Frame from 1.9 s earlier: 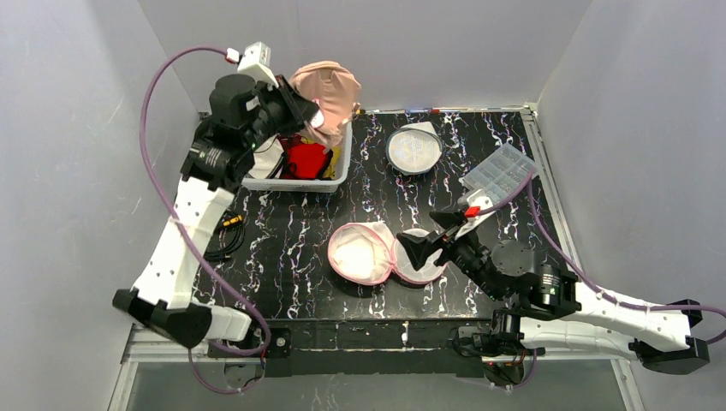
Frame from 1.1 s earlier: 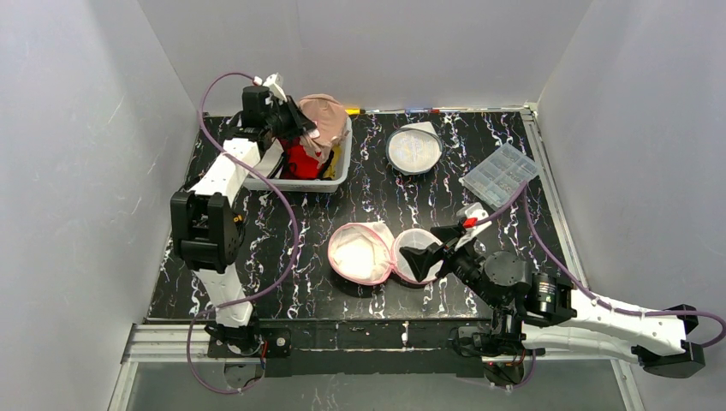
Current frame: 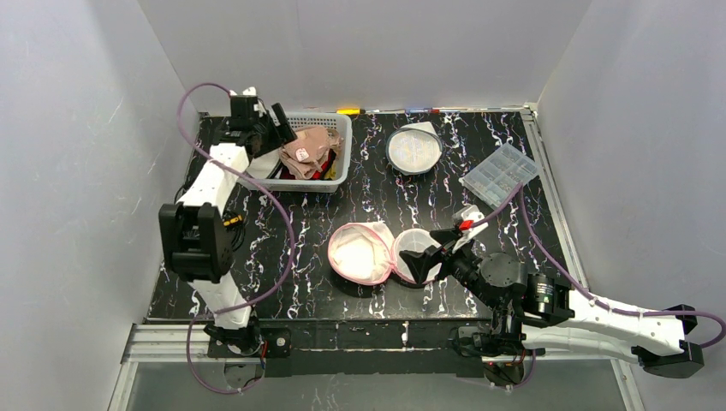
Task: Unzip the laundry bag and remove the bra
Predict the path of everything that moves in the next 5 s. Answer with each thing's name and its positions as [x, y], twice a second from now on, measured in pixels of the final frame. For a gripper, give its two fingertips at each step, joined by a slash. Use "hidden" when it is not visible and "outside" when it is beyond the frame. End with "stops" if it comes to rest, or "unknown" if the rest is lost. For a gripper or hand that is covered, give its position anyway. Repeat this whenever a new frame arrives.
robot's left gripper: [272, 147]/[295, 136] [295, 153]/[299, 151] [289, 160]/[308, 151] [315, 222]/[336, 220] [322, 252]/[340, 249] [324, 256]/[329, 255] [321, 259]/[327, 258] [333, 260]/[335, 259] [340, 260]/[343, 259] [334, 264]/[341, 263] [326, 263]/[339, 261]
robot's right gripper: [400, 251]/[428, 233] [395, 255]/[423, 238] [403, 249]/[432, 238] [389, 258]/[419, 242] [369, 275]/[393, 258] [357, 278]/[375, 262] [360, 284]/[376, 269] [350, 268]/[370, 251] [347, 261]/[363, 251] [369, 266]/[381, 259] [371, 267]/[384, 260]

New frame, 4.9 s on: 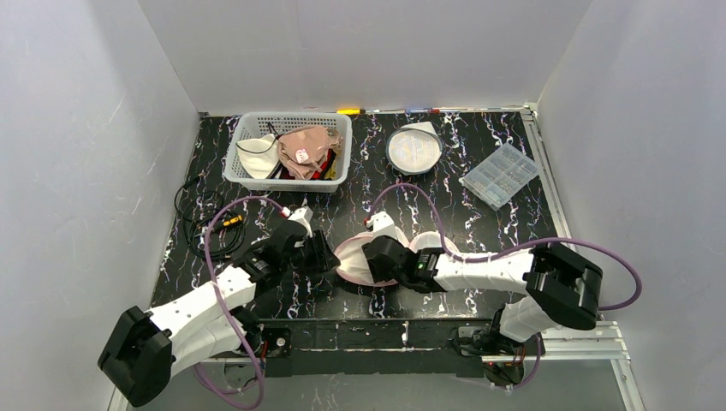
robot's left gripper: [327, 263]/[339, 261] [332, 253]/[346, 250] [342, 252]/[343, 252] [350, 248]/[351, 248] [350, 249]/[351, 249] [350, 253]/[351, 252] [350, 253]/[351, 253] [350, 254]/[351, 254] [347, 261]/[348, 261] stops
robot's right gripper: [371, 266]/[384, 260] [370, 268]/[384, 261] [358, 267]/[381, 254] [347, 264]/[367, 253] [365, 252]/[366, 251] [357, 261]/[373, 252] [351, 263]/[358, 258] [366, 254]/[366, 254] [389, 253]/[389, 253] [369, 266]/[390, 256] [346, 279]/[371, 260]

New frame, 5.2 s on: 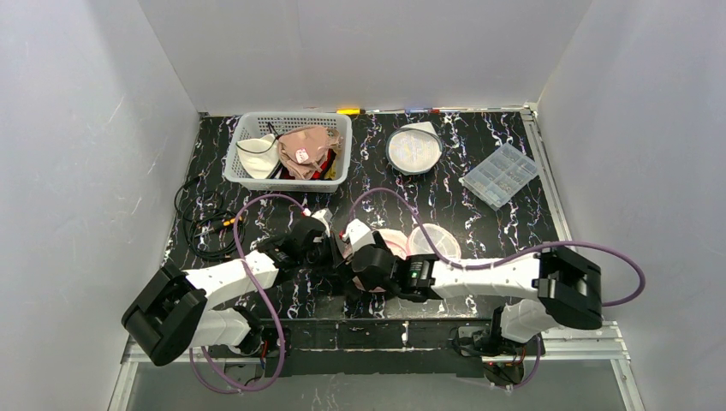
white bra: [373, 260] [374, 258] [373, 259] [372, 259] [373, 244] [388, 227] [395, 210] [391, 210] [390, 210] [385, 206] [376, 197]
robot's left gripper: [348, 268]/[350, 267] [349, 266]/[350, 266] [349, 264]/[350, 264] [350, 262]/[351, 262] [348, 260]/[350, 259] [344, 247]/[348, 246] [336, 215]/[360, 217] [362, 210]/[388, 231] [371, 205]/[397, 222] [384, 206]/[387, 208] [372, 197]/[375, 198]
robot's right gripper: [346, 279]/[369, 259] [354, 269]/[365, 261] [362, 268]/[362, 268] [366, 252]/[366, 252] [381, 238]/[381, 238] [394, 217]/[394, 217] [397, 199]/[397, 199] [398, 193]/[398, 193] [388, 192]/[388, 192] [385, 191]/[385, 191] [375, 187]/[407, 188]

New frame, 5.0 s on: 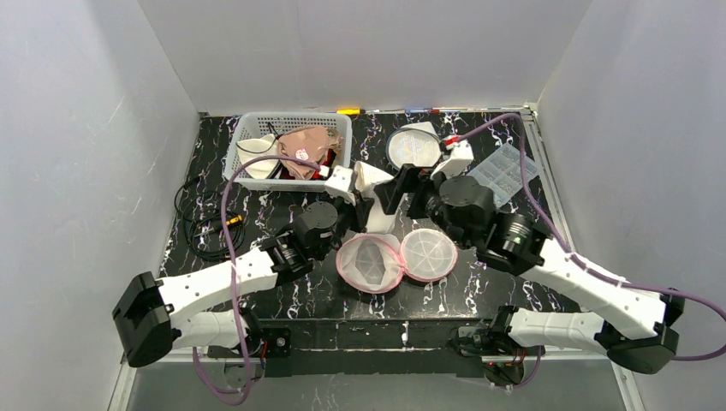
white bra: [375, 196] [338, 160] [301, 131] [288, 125] [287, 135] [284, 147] [276, 151] [276, 154] stops
robot's left gripper: [370, 197]/[373, 198] [329, 154]/[331, 153] [293, 133]/[294, 131] [280, 135]/[282, 134] [281, 144]/[283, 143] [266, 163]/[280, 151] [259, 139]/[265, 134] [277, 159]/[278, 157] [283, 154]/[299, 144] [321, 251]/[344, 249] [326, 261]/[347, 258]
robot's right gripper: [378, 186]/[410, 185] [427, 216]/[458, 204] [420, 236]/[450, 226] [408, 252]/[436, 241] [410, 252]/[439, 243] [414, 248]/[443, 240] [415, 249]/[444, 241] [413, 251]/[443, 243] [411, 245]/[443, 239] [433, 246]/[463, 252] [441, 258]/[465, 268]

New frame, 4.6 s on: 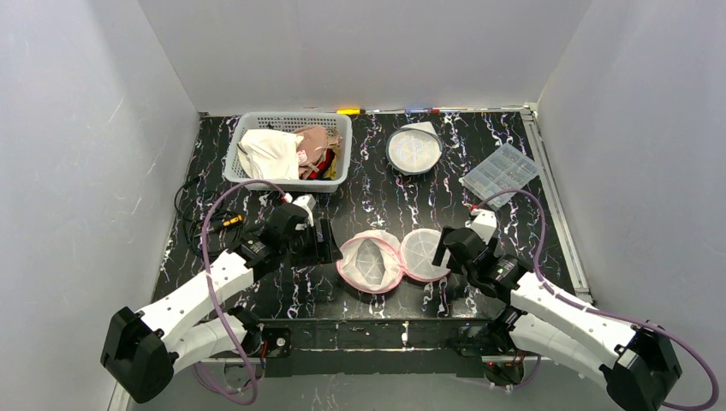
pink-trimmed mesh laundry bag: [396, 259] [394, 259] [393, 260] [399, 232] [408, 210] [407, 214] [394, 222] [396, 237] [394, 240] [396, 238] [399, 236]
robot's left gripper: [318, 258]/[341, 255] [328, 263]/[348, 260] [336, 266]/[343, 264] [340, 246]/[342, 246] [348, 232]/[349, 231] [351, 239]/[352, 239] [349, 241]/[351, 240] [346, 244]/[355, 242] [347, 224]/[372, 209] [353, 223]/[379, 204] [332, 269]/[358, 254]
robot's right gripper: [438, 252]/[467, 259] [442, 256]/[461, 265] [446, 255]/[446, 255] [450, 216]/[450, 216] [469, 182]/[469, 182] [448, 188]/[448, 188] [438, 180]/[438, 180] [443, 197]/[443, 197] [435, 201]/[435, 201] [434, 197]/[434, 197] [434, 192]/[434, 192]

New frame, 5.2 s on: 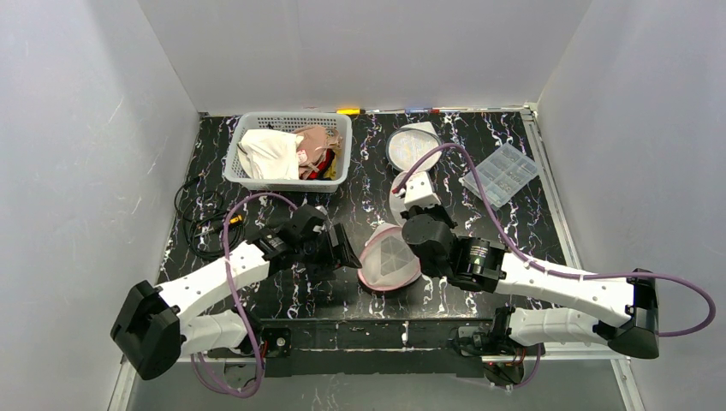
pink-trimmed mesh laundry bag: [399, 235] [398, 238] [397, 237] [399, 225] [400, 227] [391, 227] [381, 227] [375, 253] [372, 268] stops
robot's left gripper: [336, 276]/[360, 265] [351, 279]/[369, 274] [356, 278]/[357, 278] [346, 229]/[347, 229] [350, 228]/[351, 228] [356, 233]/[357, 233] [346, 235]/[347, 235] [329, 232]/[331, 232] [325, 245]/[327, 245] stops
robot's right gripper: [430, 196]/[430, 196] [426, 202]/[426, 202] [428, 203]/[428, 203] [449, 183]/[449, 183] [452, 189]/[452, 189] [423, 217]/[423, 217] [416, 192]/[416, 192] [420, 246]/[420, 246] [411, 256]/[434, 255] [415, 252]/[439, 251] [414, 256]/[428, 255]

